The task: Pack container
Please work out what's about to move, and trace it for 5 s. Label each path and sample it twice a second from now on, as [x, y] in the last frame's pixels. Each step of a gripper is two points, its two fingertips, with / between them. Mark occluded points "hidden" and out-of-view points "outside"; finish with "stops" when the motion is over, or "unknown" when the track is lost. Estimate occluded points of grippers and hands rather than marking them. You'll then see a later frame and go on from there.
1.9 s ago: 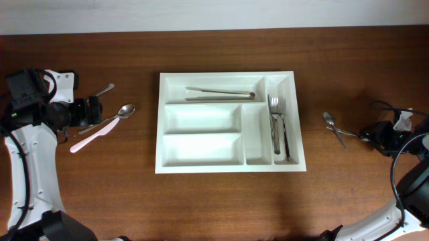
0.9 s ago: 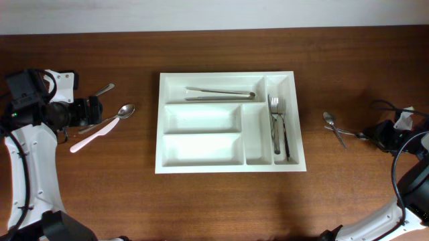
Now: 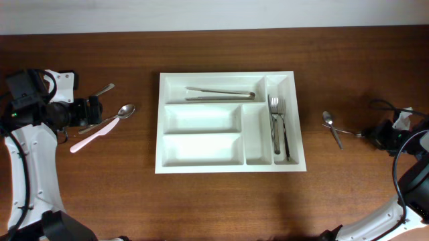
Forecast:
small metal teaspoon: [345, 131] [348, 117] [337, 110] [316, 108] [291, 115] [266, 128] [257, 140] stops
small metal teaspoon: [332, 128] [330, 116] [323, 100] [313, 81] [309, 73] [309, 73] [309, 73] hidden [309, 73] [309, 73] [314, 75]
robot's right gripper: [364, 132]/[364, 133] [363, 122]/[363, 122] [389, 83]/[389, 83] [354, 91]/[354, 91] [296, 100]/[296, 100] [271, 108]/[271, 108] [255, 125]/[262, 118] [276, 77]/[291, 72] [313, 50]/[328, 60] [299, 47]/[314, 56] [303, 62]/[317, 72]

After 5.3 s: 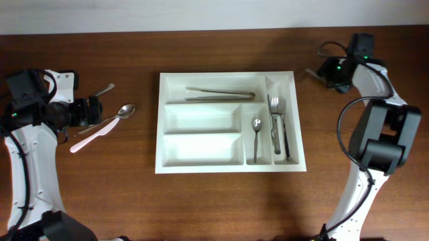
small metal teaspoon: [321, 78] [329, 91] [335, 101] stops
robot's right gripper: [319, 73]/[332, 84] [319, 92]/[334, 103] [329, 86]/[345, 98] [340, 92]/[357, 103] [330, 103]/[347, 112] [331, 110]/[342, 122] [327, 108]/[337, 119] [323, 103]/[329, 113] [326, 105]/[330, 113] [328, 108]/[330, 113] [332, 107]/[334, 112]

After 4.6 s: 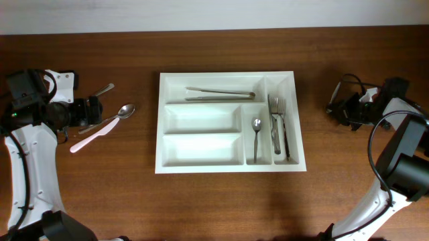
small metal teaspoon: [333, 98] [333, 98] [333, 98] [333, 98] [333, 98] [333, 98] [333, 98] [333, 98] [331, 94] [328, 68] [294, 79]
robot's right gripper: [329, 109]/[330, 113] [332, 106]/[334, 112] [332, 107]/[333, 112] [331, 107]/[332, 112] [330, 112]/[331, 117] [329, 110]/[330, 115] [329, 109]/[330, 113] [331, 109]/[331, 110] [332, 108]/[332, 108] [349, 73]/[349, 73] [286, 88]/[286, 88]

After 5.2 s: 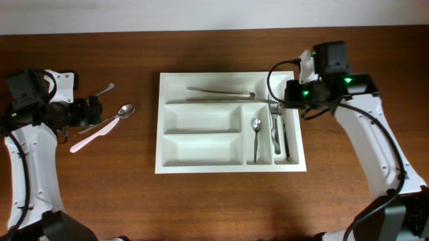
small metal teaspoon: [272, 102] [278, 121] [276, 135] [272, 145] [269, 144] [281, 136] [286, 132] stops
robot's left gripper: [66, 110]/[101, 107] [66, 110]/[101, 107] [66, 110]/[101, 107] [66, 110]/[101, 107] [66, 110]/[101, 107] [66, 110]/[101, 107] [66, 110]/[101, 107] [66, 110]/[101, 107] [83, 110]/[112, 103] [65, 112]/[97, 100] [45, 84]/[78, 85]
robot's right gripper: [287, 98]/[287, 98] [284, 115]/[284, 115] [280, 122]/[280, 122] [279, 131]/[279, 131] [266, 130]/[266, 130] [264, 128]/[264, 128] [247, 111]/[247, 111] [308, 64]/[308, 64] [351, 68]/[374, 79] [355, 66]/[385, 83] [355, 66]/[385, 83]

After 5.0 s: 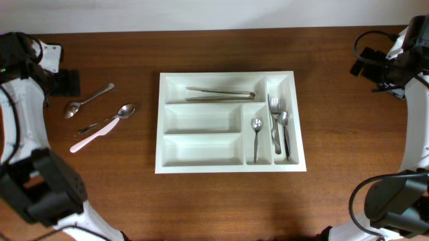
large metal spoon: [87, 101] [87, 101] [87, 101] [87, 101] [87, 101] [87, 101] [90, 104] [93, 107] [94, 110] [99, 95] [142, 85]
robot's left gripper: [45, 84]/[78, 85] [65, 89]/[83, 104] [67, 93]/[83, 110] [75, 101]/[89, 116] [74, 93]/[87, 108] [83, 99]/[95, 113] [89, 104]/[102, 116] [92, 107]/[101, 115] [96, 111]/[96, 111] [94, 104]/[95, 105] [146, 75]/[146, 76]

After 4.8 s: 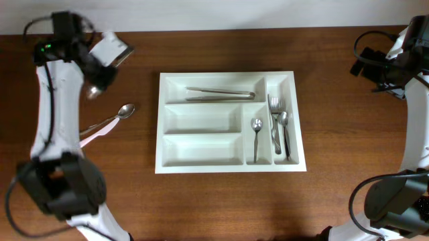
large metal spoon: [109, 73] [192, 102] [198, 116] [202, 125] stops
robot's left gripper: [113, 71]/[114, 72] [191, 102]/[192, 103] [201, 117]/[201, 123] [185, 106]/[189, 122] [103, 85]/[124, 103] [124, 106]/[138, 117] [123, 107]/[134, 114] [122, 112]/[134, 119] [123, 108]/[134, 115] [122, 105]/[129, 109] [105, 104]/[112, 107]

